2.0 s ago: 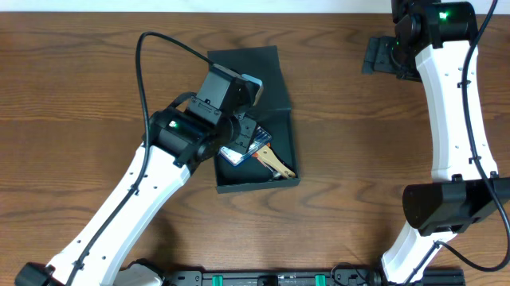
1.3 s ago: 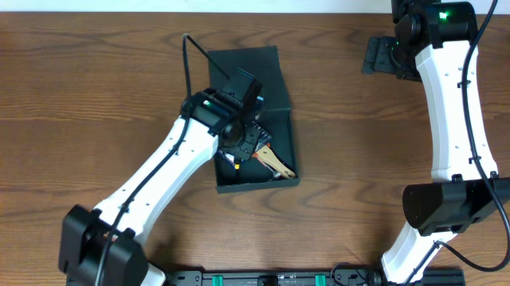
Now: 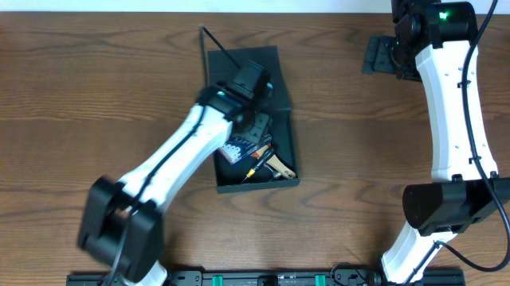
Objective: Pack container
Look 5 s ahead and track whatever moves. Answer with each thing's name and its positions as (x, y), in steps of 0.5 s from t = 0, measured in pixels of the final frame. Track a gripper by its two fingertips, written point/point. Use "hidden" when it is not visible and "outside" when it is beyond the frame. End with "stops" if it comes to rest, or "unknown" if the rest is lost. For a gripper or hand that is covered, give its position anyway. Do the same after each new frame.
red-handled pliers: hidden (158, 186) (158, 186) (158, 186) (158, 186) (158, 186) (158, 186) (158, 186) (155, 187) (148, 183) (168, 152)
robot's left gripper: (235, 117)/(258, 127) (135, 128)/(172, 133) (145, 177)/(180, 193) (157, 168)/(185, 190) (159, 179)/(186, 198) (166, 180)/(179, 190) (165, 183)/(178, 192) (163, 185)/(176, 194) (165, 187)/(165, 188) (162, 183)/(163, 183) (147, 114)/(148, 115)

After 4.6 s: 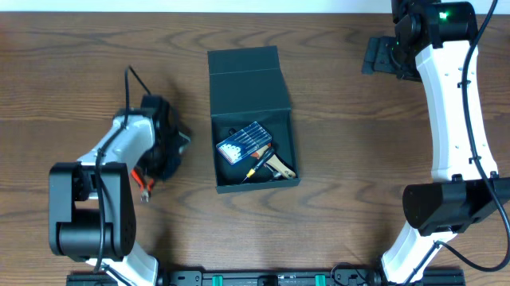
red-handled pliers: (147, 180) (173, 145) (200, 110) (249, 141) (246, 153) (246, 160) stops
robot's left gripper: (159, 176)/(159, 176) (146, 107)/(146, 107) (214, 111)/(215, 111) (263, 138)/(264, 138) (261, 153)/(261, 154) (254, 146)/(266, 169) (270, 90)/(284, 114) (191, 53)/(192, 54) (116, 88)/(117, 88) (163, 119)/(163, 118) (178, 107)/(178, 107)
robot's right gripper: (375, 66)/(421, 74) (375, 66)/(421, 74) (375, 66)/(421, 74) (375, 66)/(421, 74) (375, 66)/(421, 74) (375, 66)/(421, 74) (375, 66)/(421, 74) (374, 54)/(420, 63) (367, 53)/(367, 53) (322, 85)/(322, 85) (320, 104)/(320, 104)

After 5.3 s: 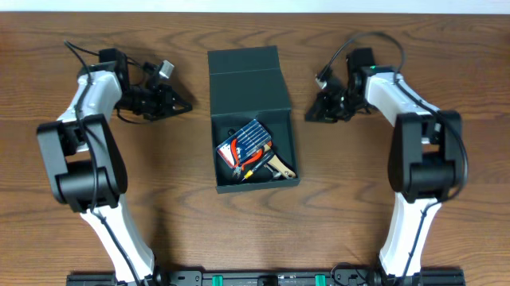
dark box with hinged lid: (253, 119) (252, 119) (251, 119) (250, 119) (248, 117) (246, 115) (246, 101) (254, 121) (262, 152) (259, 149) (259, 149)
robot's left gripper: (192, 108)/(192, 108) (200, 116)/(201, 115) (213, 115)/(213, 115) (213, 115)/(213, 115) (213, 114)/(213, 114) (213, 108)/(213, 108) (210, 97)/(210, 97) (208, 100)/(208, 100) (219, 114)/(219, 114) (221, 122)/(221, 122) (227, 127)/(228, 127)
robot's right gripper: (305, 119)/(305, 119) (297, 120)/(297, 120) (288, 114)/(288, 114) (288, 108)/(288, 108) (283, 91)/(283, 91) (279, 90)/(279, 90) (278, 77)/(278, 77) (279, 72)/(279, 72) (297, 93)/(297, 93) (323, 76)/(340, 75) (330, 86)/(365, 82)

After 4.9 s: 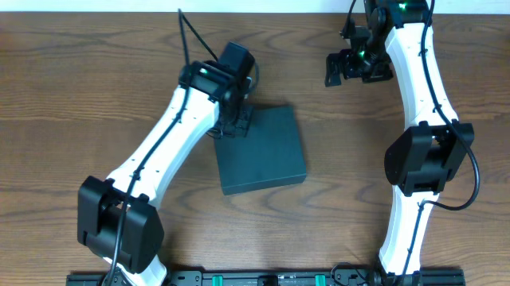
robot's left gripper: (230, 128)/(231, 128) (205, 119)/(244, 127) stops
robot's right gripper: (328, 84)/(363, 81) (322, 87)/(358, 81) (321, 87)/(357, 80) (321, 87)/(357, 80) (325, 74)/(364, 66) (401, 68)/(475, 42) (425, 111)/outside (376, 141)/(429, 135) (372, 146)/(418, 144) (369, 151)/(414, 149) (362, 155)/(407, 149)

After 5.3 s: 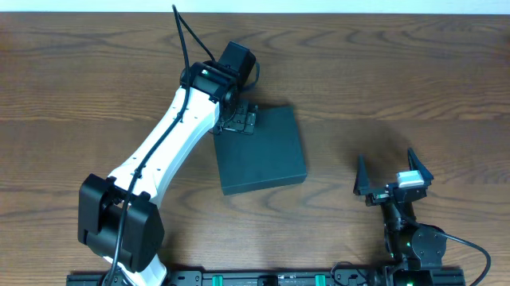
robot's left gripper: (204, 116)/(243, 124) (204, 116)/(243, 124) (199, 89)/(241, 96) outside/(69, 32) outside/(48, 131) (84, 153)/(123, 135) (102, 161)/(137, 145) (109, 166)/(142, 150) (115, 170)/(148, 154) (111, 168)/(153, 157) (112, 168)/(154, 159)
robot's right gripper: (360, 156)/(407, 148) (355, 163)/(399, 155) stops

